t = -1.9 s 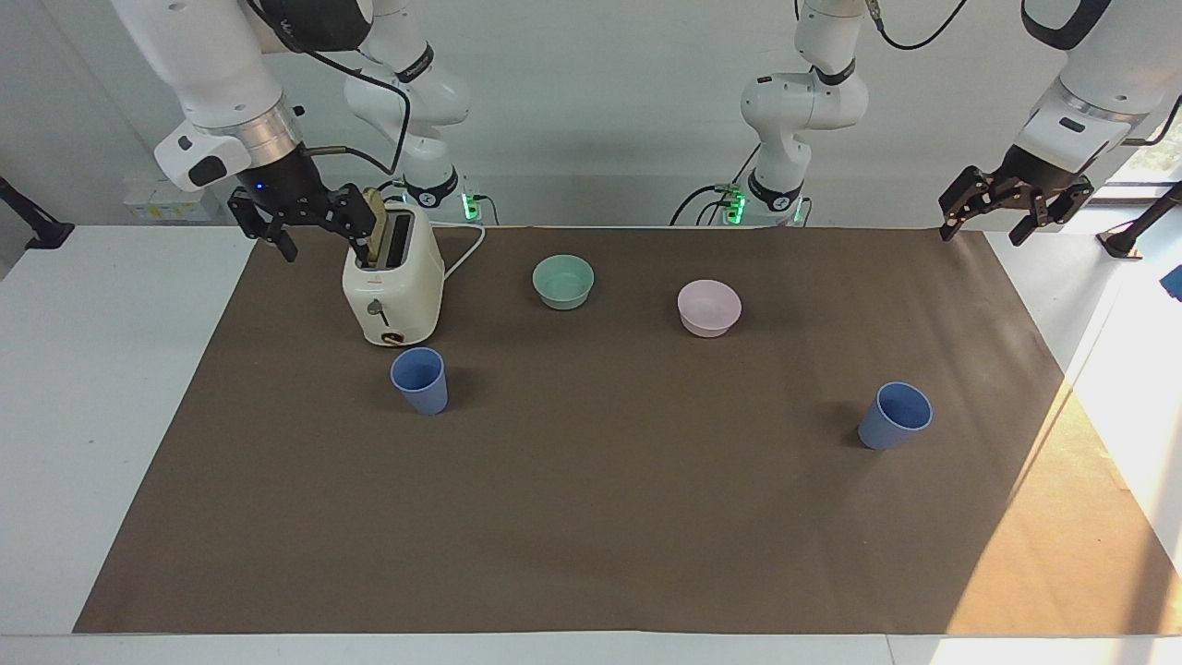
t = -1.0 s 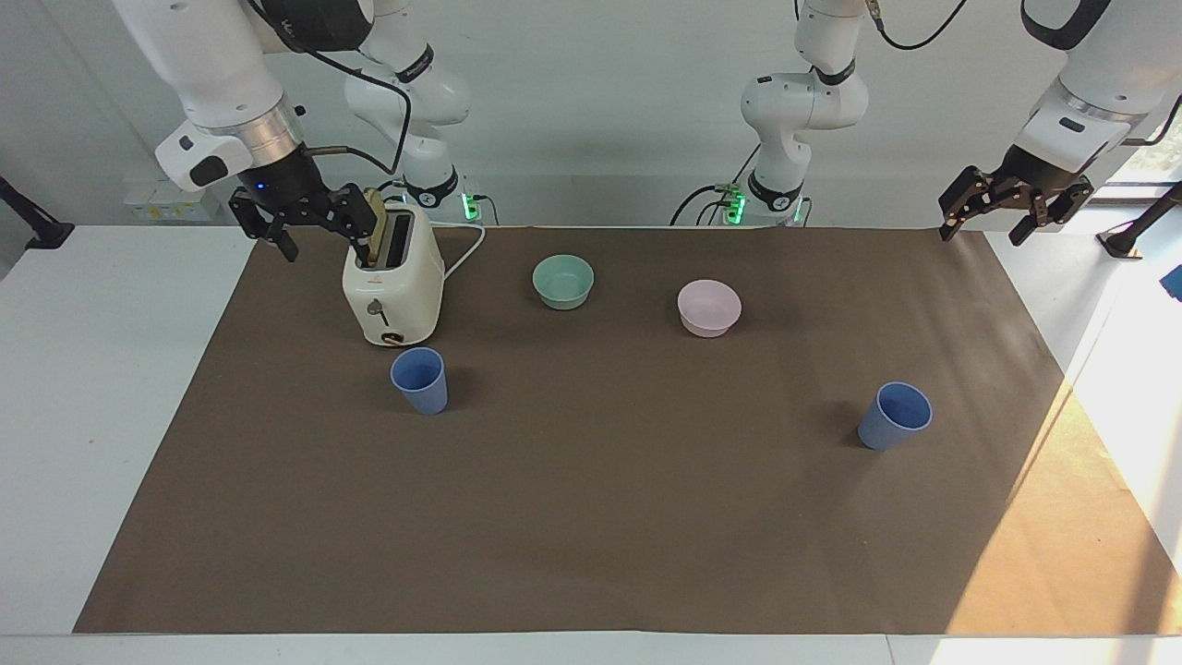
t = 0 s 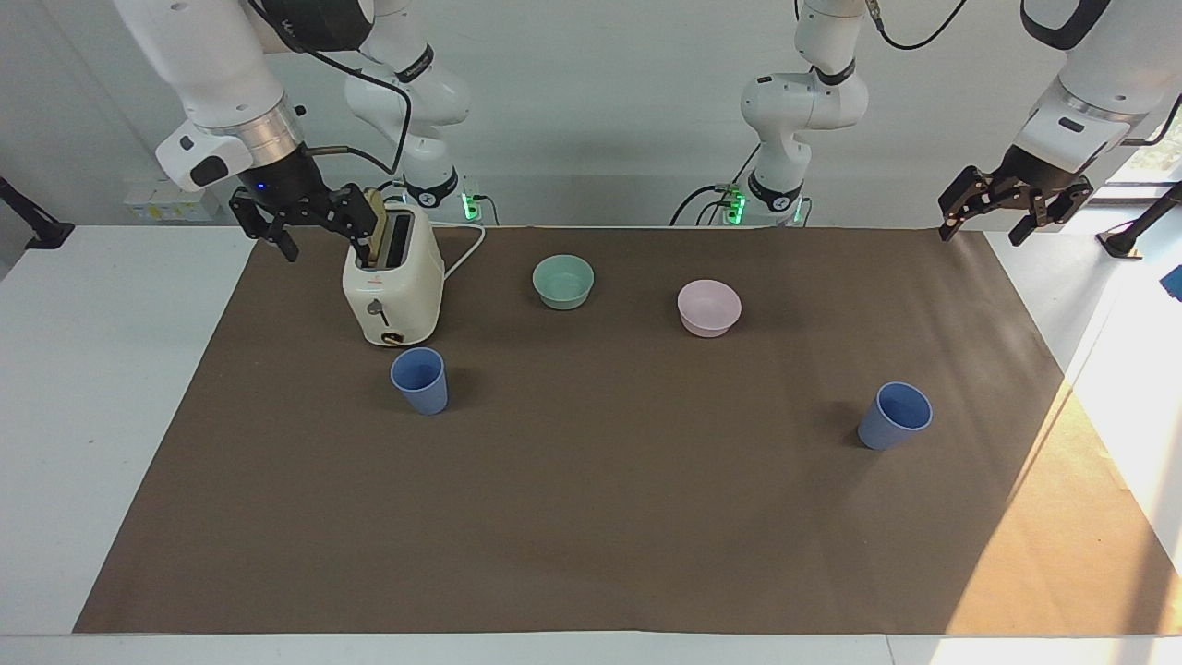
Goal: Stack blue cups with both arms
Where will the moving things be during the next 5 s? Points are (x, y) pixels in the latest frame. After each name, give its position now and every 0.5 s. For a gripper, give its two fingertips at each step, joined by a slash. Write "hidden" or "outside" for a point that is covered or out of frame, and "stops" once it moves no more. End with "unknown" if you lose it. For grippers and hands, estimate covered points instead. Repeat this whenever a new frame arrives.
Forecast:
robot's left gripper: (949, 236)/(1014, 239) (949, 236)/(1014, 239) (949, 236)/(1014, 239) (952, 240)/(1018, 243) (949, 286)/(1014, 289) (938, 342)/(1001, 346) (921, 381)/(980, 384) (912, 395)/(964, 398) (902, 413)/(939, 415) (911, 415)/(914, 415) (914, 415)/(916, 415)

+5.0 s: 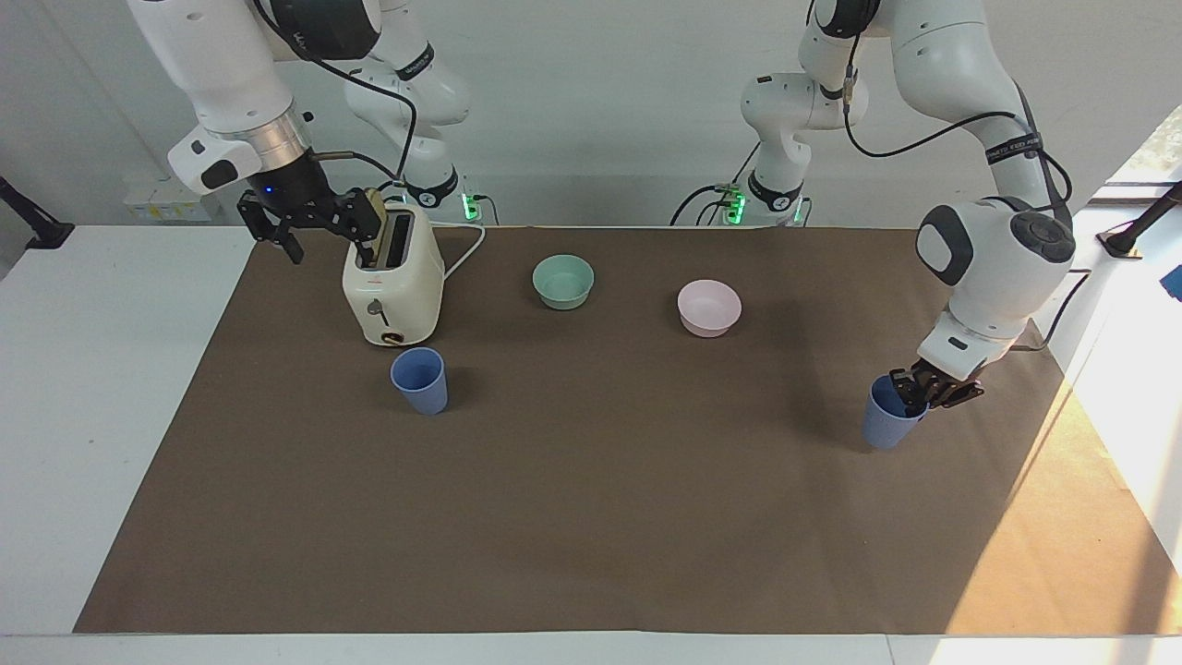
blue cup: (894, 412) (823, 391) (715, 374) (647, 359) (632, 355) stops
blue cup: (419, 381) (419, 381) (419, 381) (419, 381) (419, 381) (419, 381) (423, 381) (424, 376) (428, 359) (535, 331) (624, 305)
robot's left gripper: (913, 416)/(916, 416) (844, 397)/(846, 397) (734, 381)/(736, 381) (655, 363)/(657, 363) (636, 356)/(657, 357) (674, 357)/(724, 356) (788, 341)/(843, 343) (918, 309)/(983, 314) (950, 276)/(1018, 281) (948, 266)/(1015, 271) (948, 267)/(1013, 270)
robot's right gripper: (301, 259)/(366, 259) (302, 257)/(367, 257) (303, 258)/(368, 257) (308, 270)/(371, 271) (332, 311)/(389, 312) (353, 360)/(406, 362) (383, 382)/(422, 383) (406, 384)/(408, 384) (404, 360)/(406, 360) (516, 332)/(518, 332) (595, 301)/(597, 301)

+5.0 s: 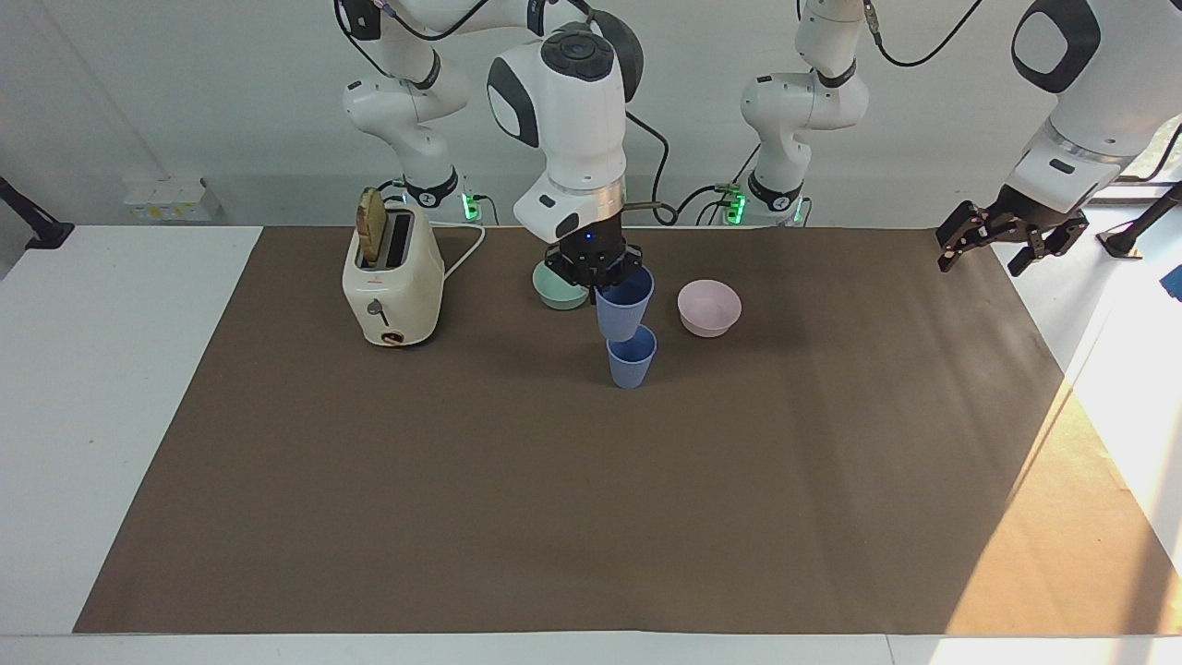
blue cup: (622, 303) (639, 325) (640, 326) (639, 331) (630, 347) stops
robot's right gripper: (592, 302)/(594, 302) (613, 324)/(615, 324) (617, 326)/(619, 326) (615, 324)/(617, 324) (611, 325)/(622, 325) (583, 312)/(604, 314) (451, 282)/(515, 287) (318, 227)/(389, 229) (274, 192)/(341, 194) (280, 214)/(346, 214) (282, 216)/(348, 217)

